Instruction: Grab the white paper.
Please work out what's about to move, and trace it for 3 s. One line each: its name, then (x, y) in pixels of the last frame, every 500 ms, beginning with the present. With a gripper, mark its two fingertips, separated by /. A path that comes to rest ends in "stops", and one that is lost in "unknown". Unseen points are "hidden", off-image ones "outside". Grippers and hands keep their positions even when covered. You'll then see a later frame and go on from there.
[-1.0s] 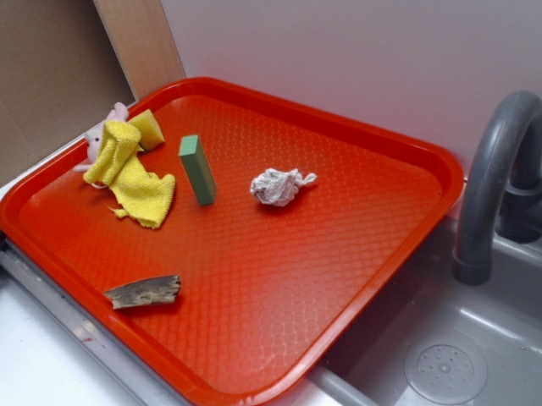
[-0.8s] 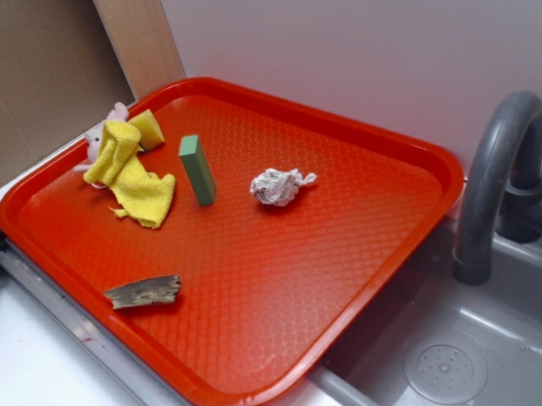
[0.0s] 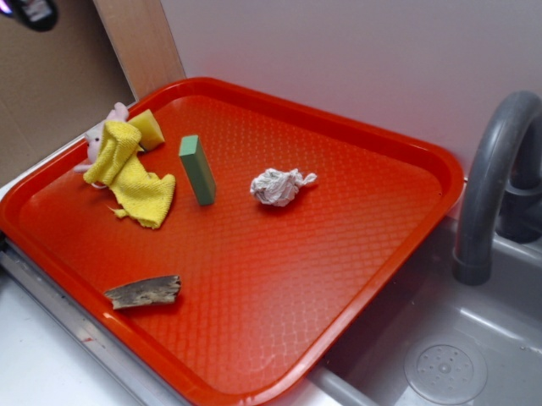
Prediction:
crumpled white paper: (279, 187) (279, 187) (279, 187) (283, 191) (287, 195) (220, 155) (97, 21)
robot's right gripper: outside/(40, 7) (178, 26)/(197, 48) (245, 106)/(263, 144) (262, 171)/(279, 212) (289, 185)/(303, 212) (234, 157)/(246, 173) (99, 13)/(118, 13)

